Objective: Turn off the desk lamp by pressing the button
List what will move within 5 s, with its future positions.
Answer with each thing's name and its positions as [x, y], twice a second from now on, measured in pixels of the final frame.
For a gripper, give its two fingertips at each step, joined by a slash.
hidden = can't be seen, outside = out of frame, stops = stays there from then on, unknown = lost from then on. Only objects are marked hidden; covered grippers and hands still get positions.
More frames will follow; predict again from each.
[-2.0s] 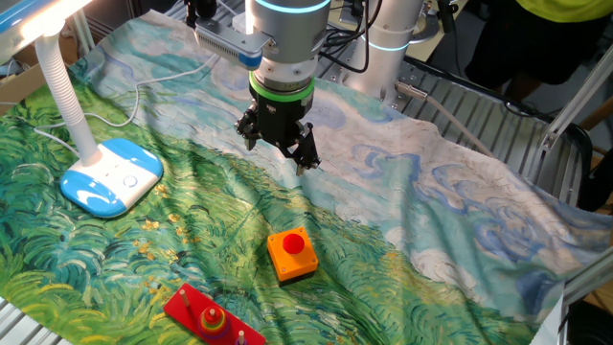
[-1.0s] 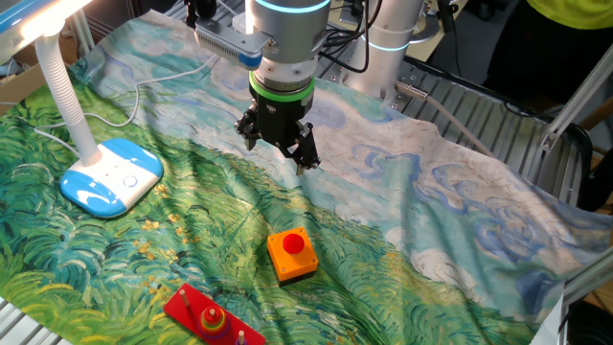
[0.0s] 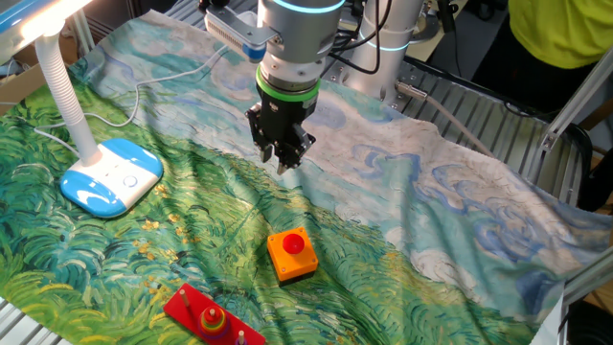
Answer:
gripper: [287, 173]/[265, 156] [276, 166]/[275, 165] [276, 166]/[274, 165] [276, 166]/[275, 165] [276, 166]/[275, 165] [276, 166]/[274, 165] [273, 168]/[273, 168] [272, 167]/[272, 167] [255, 169]/[255, 169] [223, 173]/[223, 173] [192, 180]/[192, 180]

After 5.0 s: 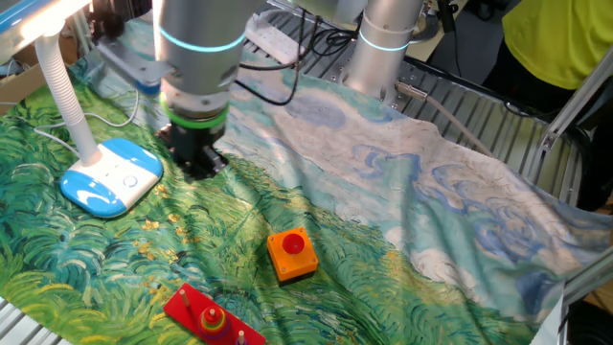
gripper: [185, 181]/[185, 181] [173, 192]/[173, 192] [172, 191]/[172, 191] [173, 189]/[173, 189] [174, 187]/[174, 187] [172, 189]/[172, 189] [171, 188]/[171, 188] [160, 194]/[157, 191] [155, 192]/[147, 185] [157, 197]/[143, 184] [157, 201]/[135, 181]

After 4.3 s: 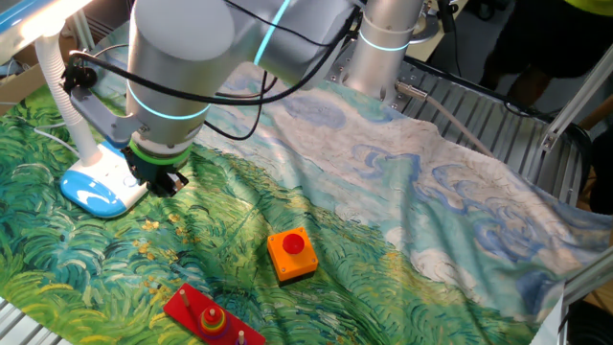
gripper: [154, 193]/[146, 185] [157, 198]/[140, 183] [154, 201]/[132, 181] [151, 202]/[128, 183] [153, 203]/[132, 183] stops

